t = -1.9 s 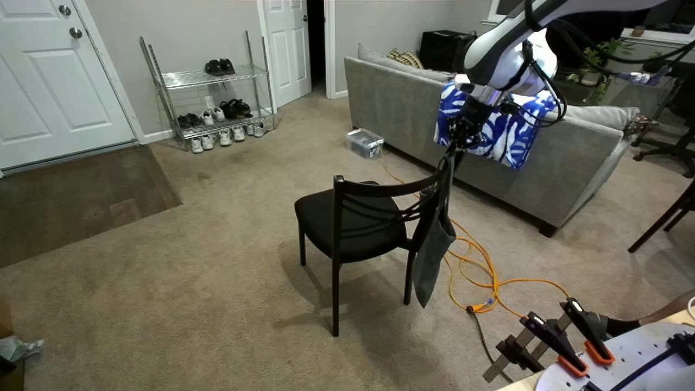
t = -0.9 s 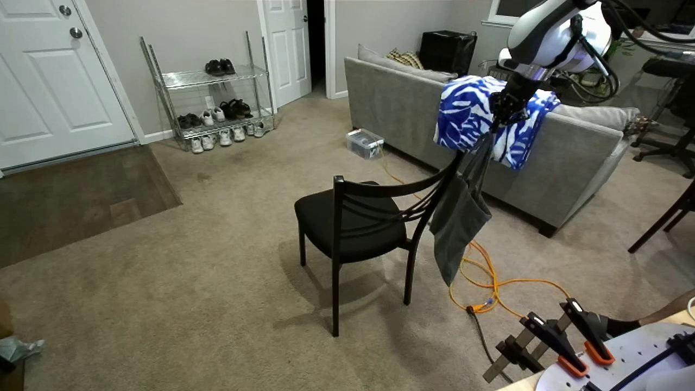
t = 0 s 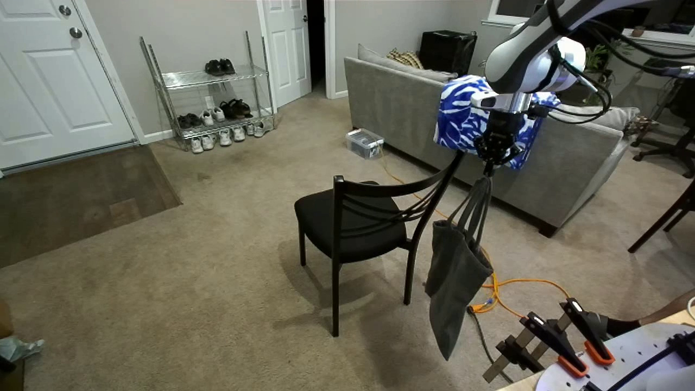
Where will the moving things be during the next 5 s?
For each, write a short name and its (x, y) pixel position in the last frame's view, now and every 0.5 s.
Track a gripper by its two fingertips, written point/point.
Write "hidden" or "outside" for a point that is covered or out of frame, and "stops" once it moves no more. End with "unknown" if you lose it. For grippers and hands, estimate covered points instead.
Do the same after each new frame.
gray tote bag: (457, 269) (450, 265) (457, 277) (435, 273) (413, 269) (391, 265) (370, 272) (360, 277) (368, 275) stops
gripper: (488, 174)/(490, 175) (477, 185)/(479, 186) (467, 185)/(470, 186) (448, 183)/(451, 184) (424, 183)/(426, 184) (400, 174)/(403, 175) (382, 179)/(385, 180) stops

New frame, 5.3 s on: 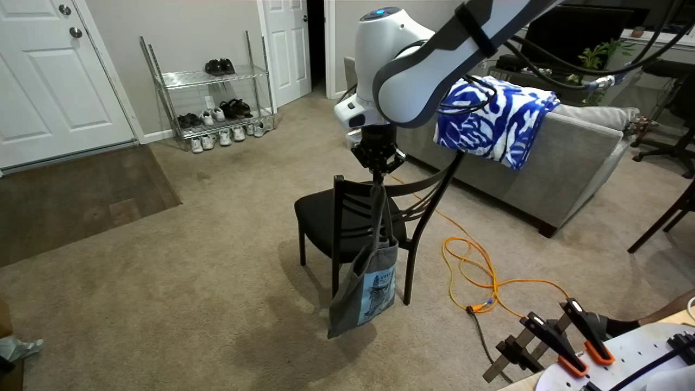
gray tote bag: (366, 276) (351, 274) (326, 272) (314, 273) (306, 272) (277, 277) (284, 266) (301, 251) (300, 253) (305, 251) (305, 248)
gripper: (377, 180)/(380, 181) (358, 181)/(361, 182) (326, 186)/(329, 187) (308, 184)/(311, 185) (290, 183)/(293, 184) (265, 187)/(268, 188) (271, 174)/(274, 175) (281, 164)/(283, 165) (288, 159)/(290, 160) (290, 162)/(293, 163) (294, 155)/(297, 157)

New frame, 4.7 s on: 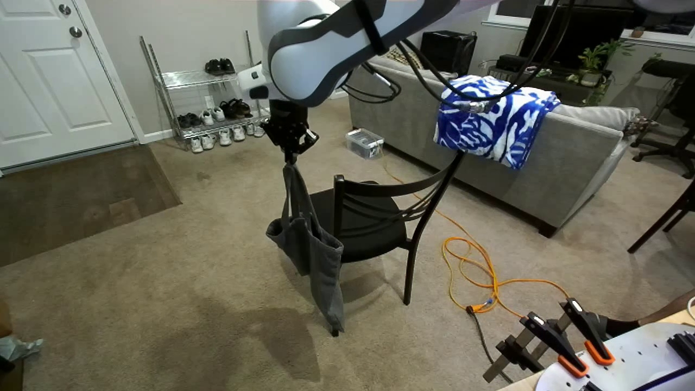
gray tote bag: (309, 248) (303, 247) (329, 237) (335, 242) (350, 238) (348, 241) (347, 238) (346, 234) (345, 230) (352, 233) (351, 234)
gripper: (290, 160)/(293, 161) (303, 152)/(306, 153) (321, 145)/(324, 147) (341, 139)/(343, 140) (350, 140)/(353, 142) (342, 141)/(345, 143) (343, 133)/(345, 134) (357, 128)/(359, 130) (369, 128)/(370, 130) (356, 128)/(358, 130) (360, 123)/(362, 125)

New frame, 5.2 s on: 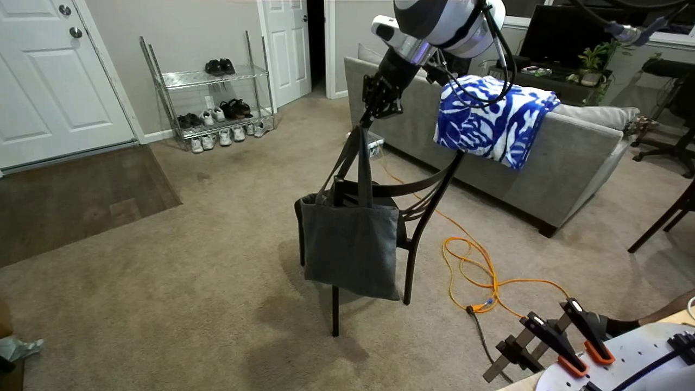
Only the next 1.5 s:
gray tote bag: (350, 234) (350, 235) (350, 238) (351, 253)
gripper: (363, 124)/(365, 126) (364, 125)/(365, 127) (371, 128)/(372, 130) (377, 136)/(381, 143)

